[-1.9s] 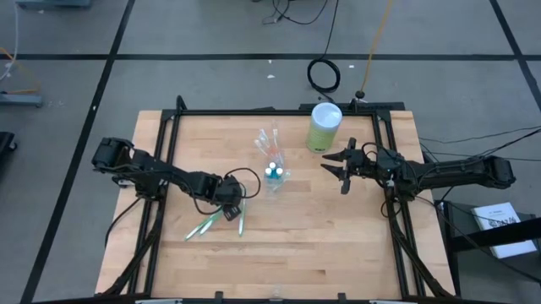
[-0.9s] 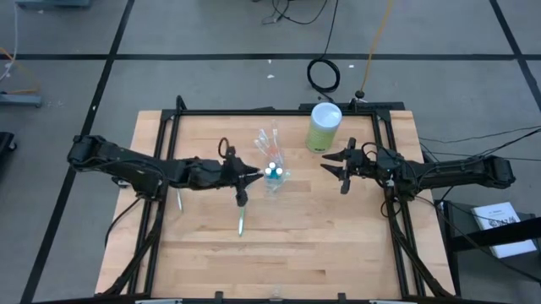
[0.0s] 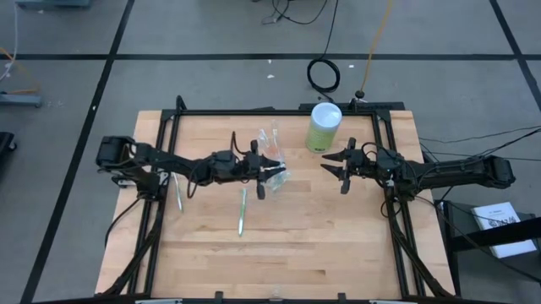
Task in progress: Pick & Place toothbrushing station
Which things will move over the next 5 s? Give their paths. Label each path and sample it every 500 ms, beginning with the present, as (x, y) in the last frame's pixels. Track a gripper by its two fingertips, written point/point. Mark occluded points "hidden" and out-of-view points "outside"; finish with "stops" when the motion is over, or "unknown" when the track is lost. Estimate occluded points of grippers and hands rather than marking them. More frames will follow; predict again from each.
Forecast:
green and white toothbrush: (274, 171) (274, 175) (277, 180) stops
robot's left gripper: (285, 164)/(285, 167) (286, 167)/(286, 171) (283, 164)/(286, 177) (234, 166)/(239, 178) (167, 184)/(181, 186) (175, 196)/(179, 197) (173, 197)/(173, 197) (182, 200)/(182, 200) (208, 192)/(209, 192) (200, 181)/(200, 181) (205, 186)/(206, 186)

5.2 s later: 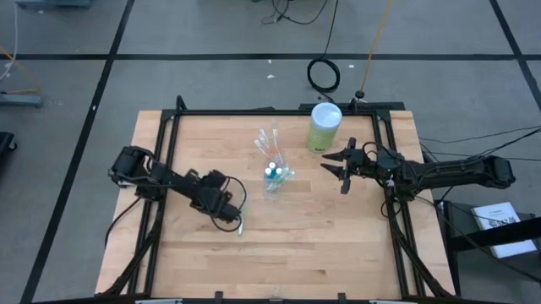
green and white toothbrush: hidden hidden (204, 194) (205, 195) (206, 195) (207, 195) (205, 194) hidden (250, 209) (258, 174) (260, 175)
robot's left gripper: (207, 176)/(207, 176) (186, 182)/(187, 182) (215, 186)/(215, 186) (214, 177)/(215, 178) (187, 184)/(197, 190) (184, 189)/(193, 199) (184, 190)/(191, 200) (199, 210)/(201, 213) (239, 216)/(239, 216) (255, 185)/(255, 185) (266, 184)/(266, 184)

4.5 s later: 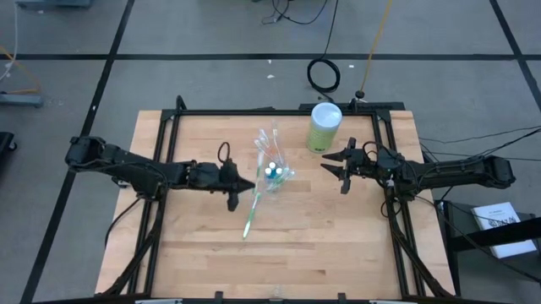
green and white toothbrush: (258, 174) (260, 175) (263, 175) (264, 176) (267, 179) (266, 182) (265, 183) (265, 183) (267, 181) (267, 166) (272, 171)
robot's left gripper: (255, 185)/(255, 185) (266, 184)/(266, 184) (271, 188)/(271, 188) (272, 184)/(272, 185) (269, 181)/(272, 188) (269, 181)/(271, 191) (252, 173)/(253, 184) (260, 173)/(261, 183) (261, 178)/(261, 179) (264, 155)/(265, 156) (277, 165)/(278, 165)

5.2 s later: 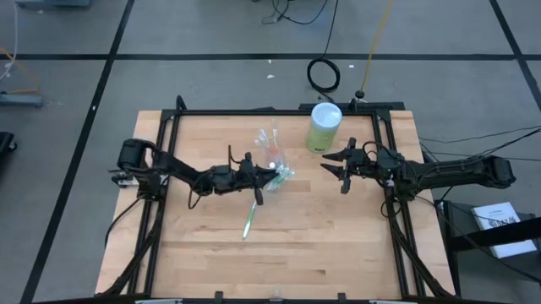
green and white toothbrush: (251, 215) (251, 215) (251, 215) (251, 215) (252, 214) (248, 215) (237, 221) (227, 227) (227, 227) (227, 228) (226, 223)
robot's left gripper: (279, 171)/(279, 172) (279, 175)/(280, 181) (275, 174)/(278, 189) (252, 188)/(258, 199) (251, 198)/(257, 207) (245, 201)/(251, 209) (234, 209)/(239, 219) (235, 204)/(242, 212) (228, 205)/(236, 212) (230, 211)/(237, 218) (235, 212)/(235, 213)

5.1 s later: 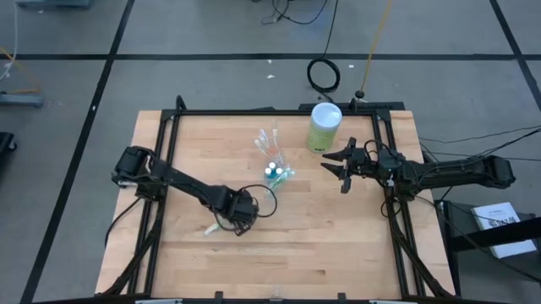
green and white toothbrush: (226, 222) (211, 177) (206, 144) (237, 159) (243, 163) (248, 168) (258, 174) (270, 179) stops
robot's left gripper: (237, 210)/(237, 211) (233, 159)/(234, 160) (214, 131)/(215, 132) (241, 152)/(241, 152) (227, 154)/(227, 154) (236, 163)/(235, 164) (268, 168)/(268, 168) (276, 173)/(276, 174) (274, 176)/(274, 178) (271, 169)/(273, 182) (259, 162)/(258, 184)

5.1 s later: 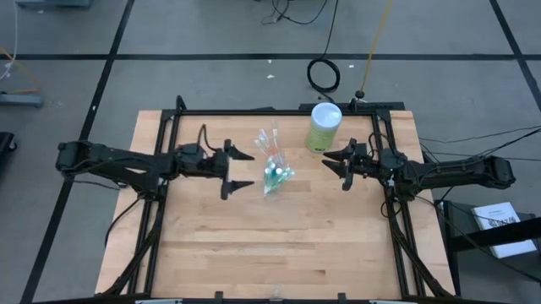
robot's left gripper: (256, 158)/(255, 181) (214, 130)/(221, 151) (193, 132)/(204, 148) (194, 141)/(203, 155) (199, 143)/(207, 158) (206, 148)/(212, 164) stops
robot's right gripper: (322, 160)/(323, 155) (341, 161)/(340, 155) (357, 176)/(354, 169) (349, 178)/(348, 172) (346, 179)/(344, 172) (342, 182)/(341, 175) stops

